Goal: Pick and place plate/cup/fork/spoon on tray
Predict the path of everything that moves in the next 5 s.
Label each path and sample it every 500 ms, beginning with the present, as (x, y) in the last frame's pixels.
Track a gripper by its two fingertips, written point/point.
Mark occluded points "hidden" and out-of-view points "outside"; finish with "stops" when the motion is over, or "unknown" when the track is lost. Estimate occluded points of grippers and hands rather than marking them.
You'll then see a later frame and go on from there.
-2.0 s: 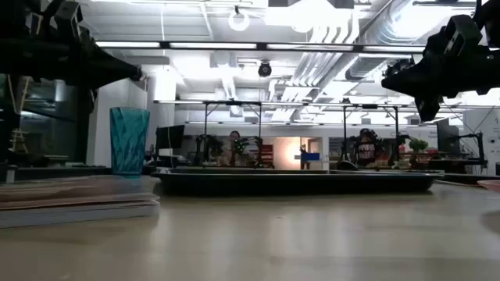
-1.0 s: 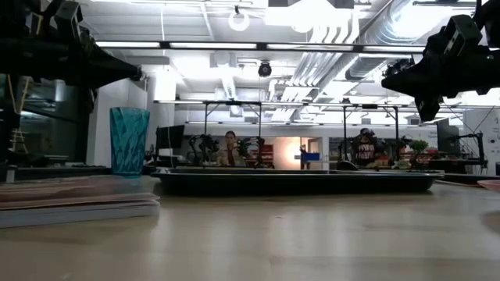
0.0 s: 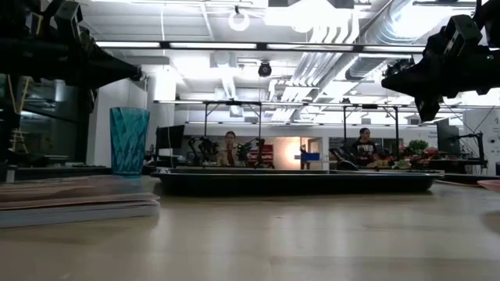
robot's left gripper: (138, 72)/(138, 72) (138, 72)/(138, 72) (138, 72)/(138, 72) (138, 72)/(138, 72) (138, 72)/(138, 72) (136, 61)/(136, 61) (133, 32)/(133, 32) (139, 67)/(149, 62) (141, 107)/(160, 101) (135, 124)/(155, 121) (137, 134)/(145, 133)

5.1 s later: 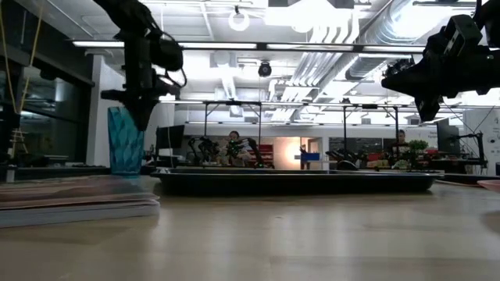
blue faceted plastic cup: (127, 141) (168, 80) (180, 93) (189, 126) (193, 134) (198, 136) stops
robot's left gripper: (144, 128)/(145, 128) (179, 63)/(179, 62) (194, 69)/(194, 69) (199, 117)/(199, 117) (209, 119)/(209, 119) (211, 119)/(212, 119) (215, 119)/(216, 119) (211, 120)/(221, 119) (219, 102)/(235, 98) (232, 28)/(244, 18) outside
robot's right gripper: (383, 85)/(383, 85) (383, 85)/(383, 85) (383, 85)/(383, 85) (383, 85)/(383, 85) (383, 85)/(383, 85) (383, 85)/(383, 85) (383, 85)/(383, 85) (383, 85)/(383, 85) (383, 85)/(383, 85) (383, 85)/(383, 85) (380, 62)/(380, 62)

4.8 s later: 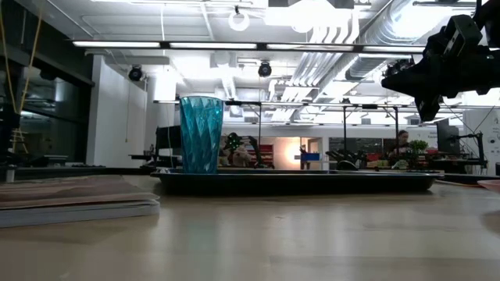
robot's right gripper: (383, 85)/(383, 85) (391, 26)/(391, 26) (365, 83)/(365, 83) (407, 147)/(412, 147) (416, 172)/(437, 172) (420, 177)/(441, 175) (414, 185)/(432, 182) (397, 177)/(413, 178) (405, 176)/(418, 177) (407, 185)/(420, 184) (407, 179)/(408, 179)

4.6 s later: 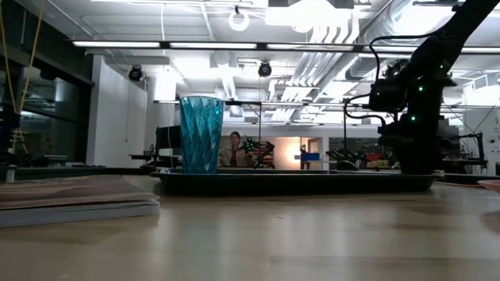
thin plastic utensil: (444, 183) (441, 183) (439, 183) (439, 183) (439, 183) (405, 162) (359, 144) (349, 164) hidden hidden hidden
robot's right gripper: (408, 185)/(420, 184) (407, 179)/(408, 179) (404, 179)/(410, 179) (407, 186)/(413, 186) (411, 185)/(412, 185) (396, 161)/(396, 161) (358, 144)/(358, 144) (353, 176)/(353, 176) (355, 179)/(355, 179) (351, 178)/(357, 179) (363, 123)/(373, 131)

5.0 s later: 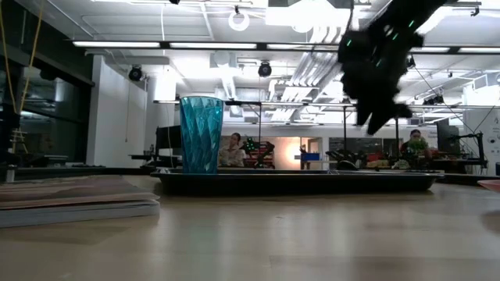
pink plate: (494, 186) (494, 186) (494, 186) (494, 186) (490, 190) (472, 84) (368, 79) (303, 133) (298, 148) (293, 163) (292, 166)
robot's right gripper: (363, 123)/(373, 131) outside outside outside outside outside (387, 89)/(387, 89) (364, 141)/(364, 141) (349, 157)/(349, 157) (348, 162)/(348, 162) (348, 162)/(348, 162)

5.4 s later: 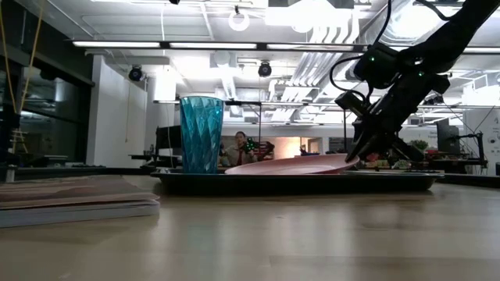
robot's right gripper: (348, 162)/(348, 162) (348, 162)/(352, 166) (349, 139)/(361, 150) (348, 38)/(348, 56) (353, 14)/(350, 33) (348, 19)/(346, 38) outside/(349, 17) (347, 12)/(345, 30) outside/(344, 17) stops

